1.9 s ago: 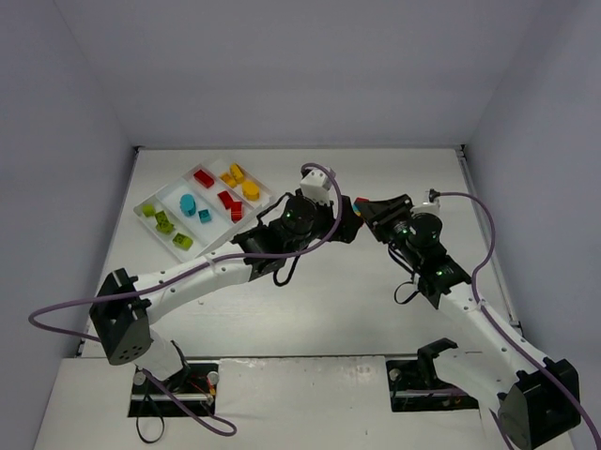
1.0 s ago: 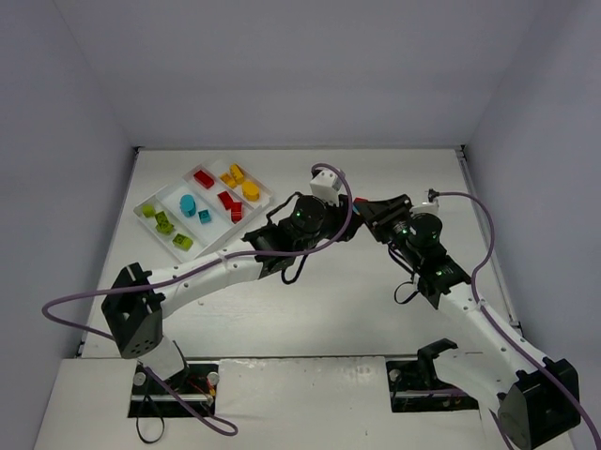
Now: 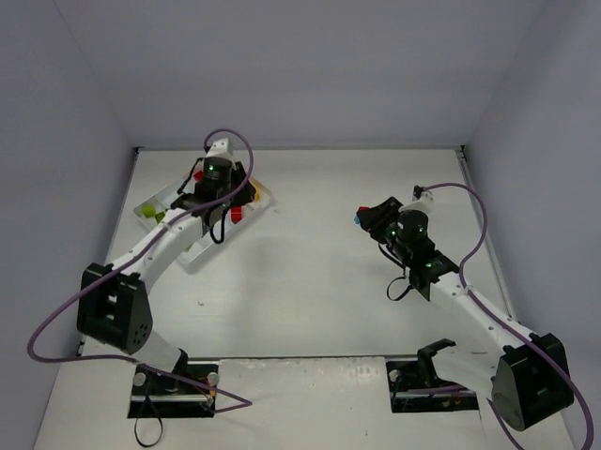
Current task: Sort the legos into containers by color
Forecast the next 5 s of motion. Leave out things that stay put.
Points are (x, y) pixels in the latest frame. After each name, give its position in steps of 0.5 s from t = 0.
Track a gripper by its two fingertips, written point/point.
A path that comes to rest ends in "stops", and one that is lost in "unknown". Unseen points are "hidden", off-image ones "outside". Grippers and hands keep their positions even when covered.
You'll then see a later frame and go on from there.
yellow lego brick: (254, 195) (238, 184) (237, 187) (237, 187) (237, 187) (237, 187) (237, 187) (237, 187) hidden hidden hidden
red lego brick: (363, 211) (364, 224) (365, 224) (368, 225) (369, 226) (369, 227) (359, 229) (337, 234) (324, 234) (312, 234) (306, 234)
teal lego brick: (360, 218) (362, 230) (363, 231) (366, 232) (367, 234) (368, 234) hidden hidden hidden (321, 237) (315, 237)
robot's left gripper: (246, 193)/(255, 191) (233, 184)/(242, 182) (232, 185)/(246, 181) (231, 186)/(248, 181) (234, 186)/(246, 183) (234, 190)/(244, 187) (232, 163)/(248, 157) (287, 195)/(306, 196) (300, 228)/(317, 231) (301, 230)/(317, 232) (305, 231)/(312, 232)
robot's right gripper: (360, 211)/(368, 216) (362, 226)/(371, 229) (363, 226)/(372, 228) (365, 227)/(375, 228) (367, 229)/(377, 229) (367, 230)/(377, 230) (357, 233)/(366, 230) (328, 244)/(334, 235) (316, 242)/(321, 232) (309, 238)/(314, 228) (304, 239)/(308, 229)

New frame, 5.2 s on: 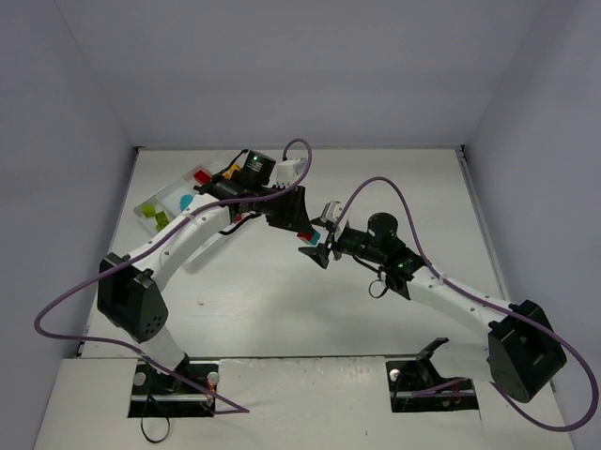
red lego brick: (305, 234) (303, 232) (303, 231) (290, 223) (262, 207) (233, 193) (215, 186) (214, 188) hidden (214, 188) (214, 188)
teal lego brick: (313, 238) (311, 235) (312, 234) (316, 235) (322, 240) (326, 243) (325, 245) (324, 246) (322, 246) (321, 247) hidden
robot's left gripper: (304, 230)/(311, 231) (302, 227)/(309, 229) (303, 226)/(310, 228) (300, 227)/(307, 228) (271, 210)/(279, 210) (225, 194)/(234, 192) (205, 183)/(215, 180) (204, 191)/(224, 185) (275, 199)/(299, 200) (306, 235)/(328, 240) (311, 240)/(330, 244)
robot's right gripper: (299, 247)/(311, 221) (300, 246)/(312, 220) (304, 236)/(309, 225) (305, 238)/(311, 228) (317, 248)/(323, 239) (319, 245)/(326, 236) (318, 247)/(325, 238) (316, 249)/(322, 240) (314, 252)/(320, 242) stops

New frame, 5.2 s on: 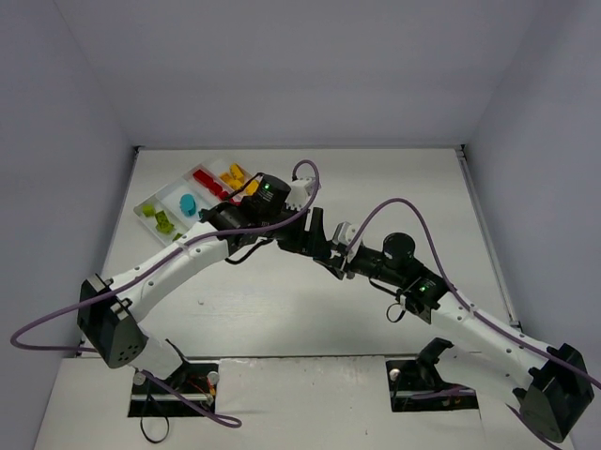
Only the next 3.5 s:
teal lego brick: hidden hidden (294, 245) (229, 220) (213, 227) stops
robot's left gripper: (312, 249)/(329, 253) (319, 252)/(328, 255) (294, 239)/(303, 240) (217, 213)/(227, 211) (197, 224)/(221, 217) (160, 213)/(192, 203) (122, 269)/(158, 256) (130, 280)/(163, 266)
robot's right gripper: (314, 256)/(319, 244) (314, 256)/(319, 245) (310, 264)/(326, 231) (318, 261)/(341, 233) (319, 255)/(345, 228) (343, 236)/(378, 222) (390, 231)/(428, 233) (410, 234)/(446, 241)

